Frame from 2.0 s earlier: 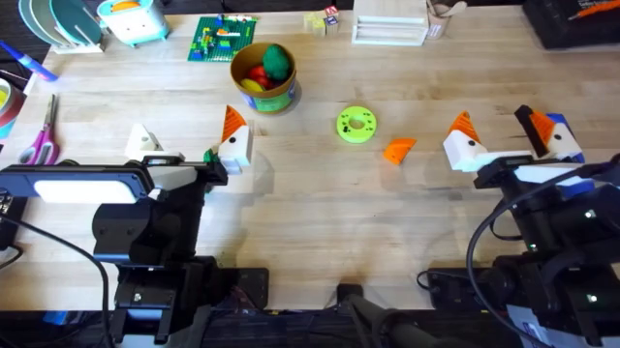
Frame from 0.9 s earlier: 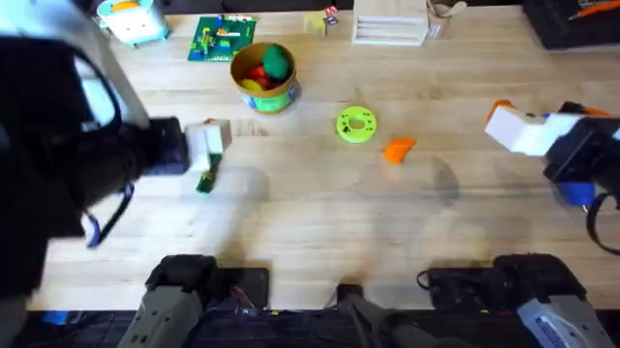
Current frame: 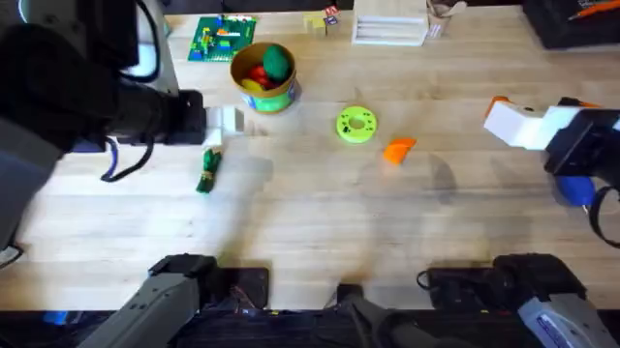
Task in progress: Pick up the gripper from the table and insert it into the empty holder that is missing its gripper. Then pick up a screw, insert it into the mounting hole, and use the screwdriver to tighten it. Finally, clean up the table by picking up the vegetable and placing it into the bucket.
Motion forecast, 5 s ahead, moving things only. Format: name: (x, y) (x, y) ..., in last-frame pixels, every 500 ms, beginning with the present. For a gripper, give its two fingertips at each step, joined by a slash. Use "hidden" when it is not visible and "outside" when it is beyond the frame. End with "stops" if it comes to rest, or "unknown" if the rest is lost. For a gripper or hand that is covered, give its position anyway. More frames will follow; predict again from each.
left gripper: (165, 122)/(227, 118) (184, 29)/(302, 19) (192, 14)/(327, 55) (228, 37)/(347, 81) (248, 109)/(338, 152) (262, 131)/(340, 173) stops
right gripper: (499, 96)/(564, 99) (499, 96)/(564, 99) (499, 96)/(564, 99) (499, 96)/(564, 99) (499, 96)/(564, 99) (499, 96)/(564, 99) (499, 96)/(564, 99) (479, 109)/(538, 106) (429, 144)/(474, 125) (397, 161)/(429, 137) (399, 157)/(414, 144)

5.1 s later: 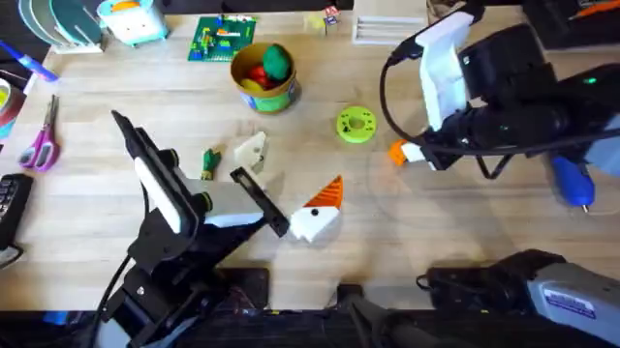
orange gripper finger: (401, 151) (376, 107) (319, 136) (293, 150) (284, 151) (279, 149) (275, 148) (271, 149) stops
right gripper: (399, 157)/(411, 145) (376, 102)/(383, 110) (318, 132)/(325, 141) (294, 145)/(300, 153) (285, 145)/(290, 154) (280, 142)/(286, 152) (273, 142)/(278, 152) (263, 142)/(269, 153) stops

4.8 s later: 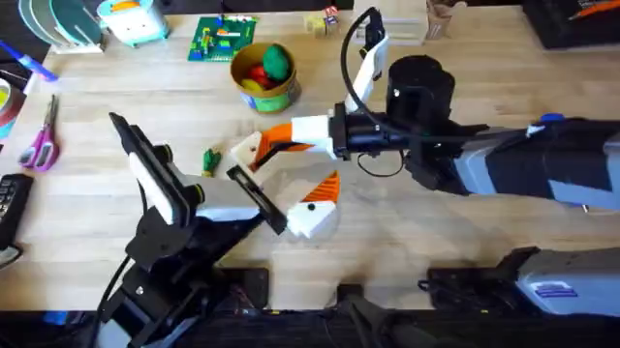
orange gripper finger: (267, 149) (267, 149) (271, 150) (280, 154) (289, 159) (293, 160) stops
left gripper: (259, 131)/(337, 170) (259, 131)/(337, 170) (263, 132)/(340, 174) (287, 141)/(346, 185) (311, 150)/(351, 197) (322, 154)/(354, 202) stops
right gripper: (260, 139)/(265, 150) (260, 139)/(265, 150) (264, 141)/(270, 152) (273, 144)/(278, 155) (281, 147)/(286, 158) (295, 126)/(304, 139) (315, 89)/(327, 105) (326, 103)/(341, 101) (336, 132)/(348, 117) (340, 136)/(350, 121) (342, 135)/(350, 123)

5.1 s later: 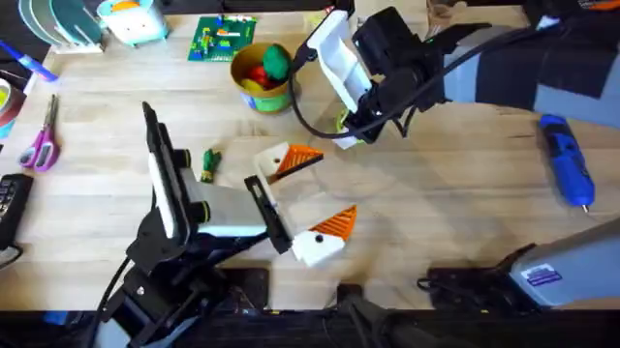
right gripper: (342, 134)/(350, 124) (344, 132)/(349, 126) (349, 128)/(353, 124) (356, 107)/(360, 103) (307, 114)/(311, 110) (281, 143)/(285, 140) (274, 158)/(278, 154) (275, 160)/(279, 156) (275, 160)/(279, 157) (275, 162)/(279, 158) (286, 158)/(298, 136)

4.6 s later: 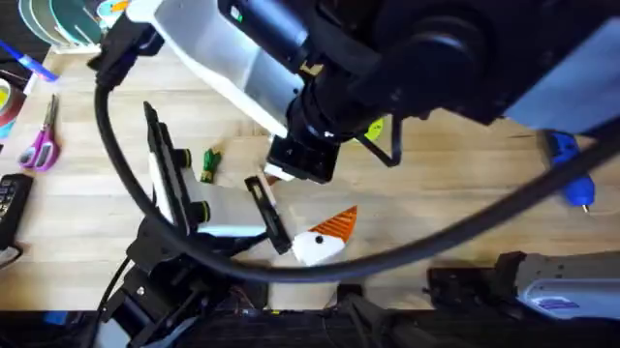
orange gripper finger: (295, 160) (295, 160) (295, 160) (295, 160) (295, 160) (312, 185) stops
small black screw: hidden hidden hidden (277, 160) (277, 160) (291, 186) stops
left gripper: (325, 157)/(356, 205) (325, 157)/(356, 205) (325, 157)/(356, 205) (325, 157)/(356, 205) (325, 157)/(356, 205) (339, 177)/(340, 180) stops
right gripper: (275, 162)/(279, 159) (289, 157)/(303, 131) (303, 152)/(327, 103) (333, 146)/(367, 79) (430, 137)/(473, 68) (433, 149)/(476, 81) (498, 130)/(541, 98) (563, 110)/(607, 115) (545, 125)/(596, 130) (538, 141)/(585, 147) (533, 146)/(579, 152)

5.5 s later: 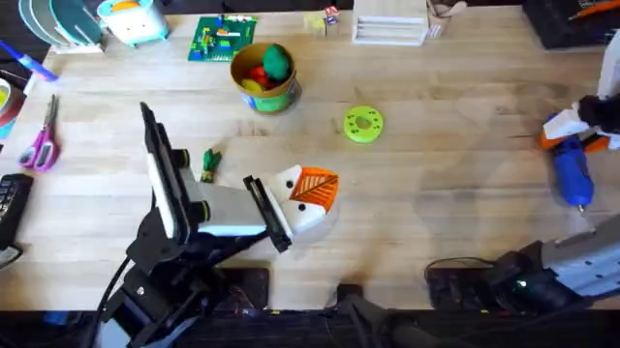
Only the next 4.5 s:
blue electric screwdriver: (570, 161) (564, 160) (581, 140) (613, 109) (618, 104) (595, 108) (552, 73) (492, 69) (390, 54) (340, 68)
right gripper: (543, 147)/(578, 151) (544, 147)/(576, 150) (565, 118)/(592, 124) (601, 76)/(618, 85) outside outside (607, 24)/(614, 11) (528, 24)/(563, 7) (396, 35)/(435, 7) (325, 74)/(369, 40)

